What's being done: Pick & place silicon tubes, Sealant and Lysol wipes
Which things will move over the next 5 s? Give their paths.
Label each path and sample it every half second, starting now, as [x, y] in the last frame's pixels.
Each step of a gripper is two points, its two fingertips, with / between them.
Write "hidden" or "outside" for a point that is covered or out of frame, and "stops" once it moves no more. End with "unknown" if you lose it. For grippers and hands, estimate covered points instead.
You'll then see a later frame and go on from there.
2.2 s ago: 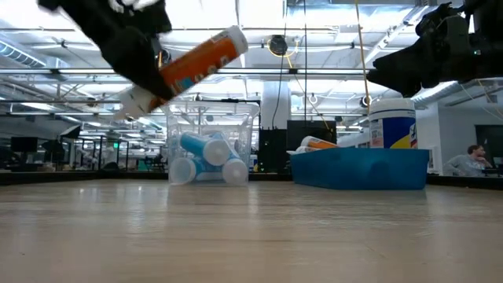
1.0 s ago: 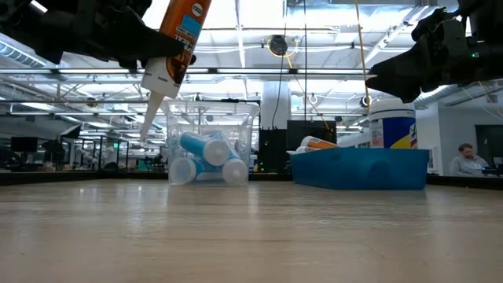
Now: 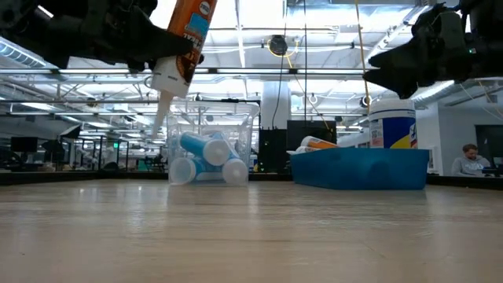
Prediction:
orange and white sealant tube: [183, 46] [244, 49] [262, 52] [260, 56] [258, 58] [257, 62] [290, 61] [317, 71] [340, 80] [335, 90] [330, 104]
blue plastic bin: [359, 168] [359, 168] [359, 168] [359, 168] [359, 168] [359, 168] [359, 168] [369, 168] [371, 168] [374, 168] [381, 168]
orange and white sealant tube: [332, 149] [332, 149] [332, 149] [332, 149] [332, 149] [332, 149] [332, 149] [338, 150] [338, 150] [342, 150] [349, 149]
robot's left gripper: [204, 57]/[195, 47] [261, 61]/[255, 53] [279, 65]/[273, 57] [277, 73]/[271, 65] [276, 73]/[270, 66] [276, 76]/[269, 58] [245, 64]/[233, 38] [227, 47]/[205, 25] [222, 58]/[198, 37] [220, 61]/[196, 41] [217, 65]/[194, 44]
robot's right gripper: [364, 61]/[359, 75] [346, 48]/[341, 64] [307, 21]/[303, 39] [262, 3]/[259, 22] [256, 1]/[253, 22] [253, 4]/[251, 20] [269, 23]/[272, 32] [313, 70]/[320, 74] [316, 57]/[323, 59] [328, 84]/[334, 90] [313, 86]/[320, 95]

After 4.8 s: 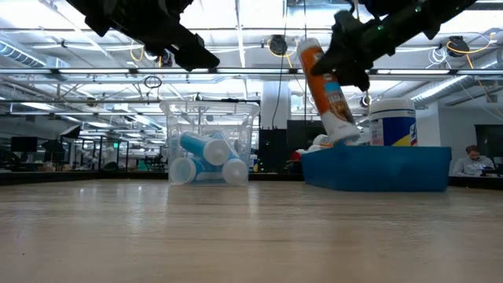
orange and white sealant tube: [329, 96] [332, 115] [336, 135] [339, 150] stops
blue plastic bin: [376, 168] [388, 168] [399, 168] [409, 168] stops
orange and white sealant tube: [344, 149] [357, 148] [370, 147] [380, 145] stops
robot's left gripper: [219, 63]/[195, 42] [217, 66]/[193, 44] [218, 66]/[193, 44] [216, 67]/[196, 45] [161, 33]/[136, 11] [128, 48]/[105, 27] [120, 71]/[98, 54] [129, 78]/[105, 61] stops
robot's right gripper: [307, 69]/[313, 81] [317, 104]/[324, 115] [324, 97]/[331, 118] [326, 44]/[323, 70] [351, 47]/[351, 59] [369, 73]/[372, 80] [377, 76]/[376, 83] stops

